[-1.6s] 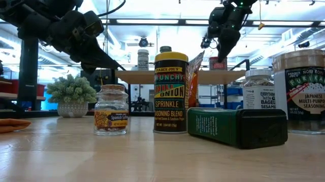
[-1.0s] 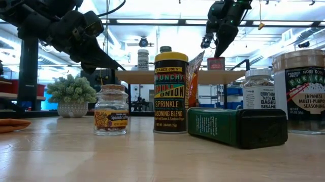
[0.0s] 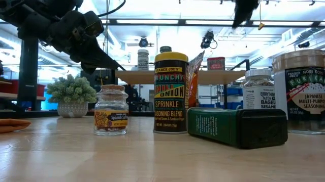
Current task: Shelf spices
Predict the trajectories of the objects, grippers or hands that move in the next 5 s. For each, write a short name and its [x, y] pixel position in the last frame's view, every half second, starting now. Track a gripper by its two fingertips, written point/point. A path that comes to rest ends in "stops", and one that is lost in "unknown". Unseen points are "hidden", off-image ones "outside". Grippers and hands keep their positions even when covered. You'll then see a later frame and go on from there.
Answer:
robot's left gripper: [118, 66]/[118, 66] [118, 66]/[118, 66] [125, 52]/[125, 51] stops
robot's right gripper: [233, 28]/[233, 29] [230, 14]/[230, 14] [224, 58]/[223, 58] [210, 56]/[210, 58] [201, 43]/[203, 50] [200, 44]/[202, 50] [179, 20]/[179, 28] outside/[170, 17] [152, 27]/[153, 48] [163, 58]/[162, 67] [170, 66]/[170, 74]

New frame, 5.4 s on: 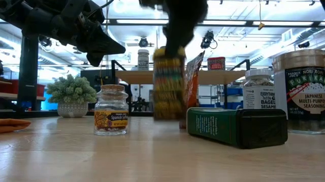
chili onion canister with yellow lid: [170, 84] [173, 61] [176, 50] [177, 54] stops
white bagel sesame seasoning jar: [260, 99] [260, 99] [260, 99] [260, 99] [260, 99] [260, 99] [260, 99] [260, 99] [260, 99] [232, 98] [190, 98]
furikake jar with beige lid: [304, 92] [304, 92] [304, 92] [304, 92] [304, 92] [304, 92] [304, 92] [304, 92] [304, 92] [283, 91] [267, 91]
orange taco seasoning pouch: [191, 90] [191, 90] [191, 90] [191, 90] [191, 90] [191, 90] [191, 90] [191, 90] [191, 90] [191, 90] [173, 90]
robot's right gripper: [168, 58]/[167, 65] [166, 22]/[167, 28] [176, 37]/[177, 41] [177, 43]/[177, 48] [176, 45]/[176, 49] [180, 32]/[181, 37] [204, 17]/[204, 20] [268, 53]/[268, 53] [285, 99]/[285, 99] [252, 112]/[252, 112] [184, 92]/[184, 92]

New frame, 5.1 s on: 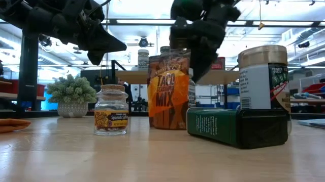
robot's left gripper: [127, 47]/[127, 47] [127, 45]/[127, 44] [127, 44]/[127, 43] [131, 47]/[130, 36] [144, 50]/[145, 27] [161, 46]/[173, 27] [165, 69]/[185, 58] [169, 79]/[192, 69] [167, 86]/[192, 78] [171, 97]/[196, 90] [175, 97]/[190, 93]
robot's right gripper: [187, 88]/[187, 88] [227, 56]/[227, 56] [227, 57]/[227, 57] [224, 62]/[224, 62] [227, 61]/[227, 61] [230, 61]/[230, 61] [235, 60]/[235, 60] [236, 61]/[236, 61] stops

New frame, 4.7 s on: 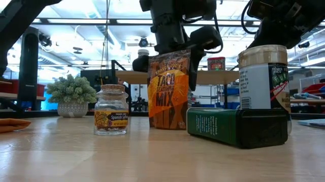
white bagel sesame seasoning jar: [177, 98] hidden [161, 36] [155, 31] [147, 35] [132, 40] [134, 52] [134, 54] [137, 55] [140, 55] [141, 55]
robot's left gripper: [172, 97]/[194, 92] [171, 92]/[185, 87] [157, 48]/[162, 39] [158, 32]/[160, 23] [153, 39]/[153, 34] [132, 41]/[132, 36] [139, 51]/[137, 48] [139, 57]/[137, 54] [139, 57]/[137, 55] [142, 56]/[141, 54] [143, 56]/[141, 53]
robot's right gripper: [239, 62]/[239, 62] [239, 62]/[239, 62] [239, 62]/[239, 62] [241, 64]/[241, 64] [241, 63]/[241, 63] [246, 62]/[246, 62] stops

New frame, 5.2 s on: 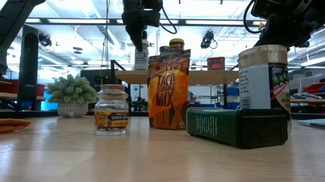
robot's left gripper: [143, 56]/[141, 52] [144, 52]/[143, 49] [141, 39]/[140, 35] [138, 16]/[138, 6] [119, 16]/outside [122, 34]/[119, 18] [124, 44]/[123, 29] [123, 46]/[123, 30] [122, 48]/[122, 33] stops
robot's right gripper: [245, 61]/[245, 61] [245, 61]/[245, 61] [245, 61]/[245, 61] [250, 61]/[250, 61] [250, 54]/[250, 54] [292, 38]/[291, 38] [273, 2]/[264, 18] [238, 3]/[219, 30] [223, 39]/[207, 53] [251, 42]/[224, 61] [263, 5]/[225, 33]

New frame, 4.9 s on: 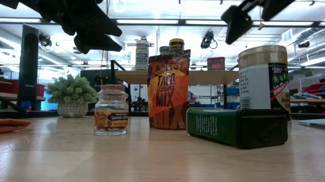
furikake jar with beige lid: [265, 90] [265, 90] [265, 90] [265, 90] [265, 90] [243, 70] [222, 50] [211, 48] [206, 50] [202, 49] [201, 49]
robot's right gripper: [264, 22]/[229, 45] [252, 8]/[214, 35] [262, 25]/[227, 50] [284, 77]/[239, 85] [280, 81]/[245, 86] [259, 53]/[235, 58] [222, 33]/[215, 36] [210, 45]/[210, 49] [205, 44]/[206, 49] [199, 42]/[201, 48] [199, 42]/[201, 48]

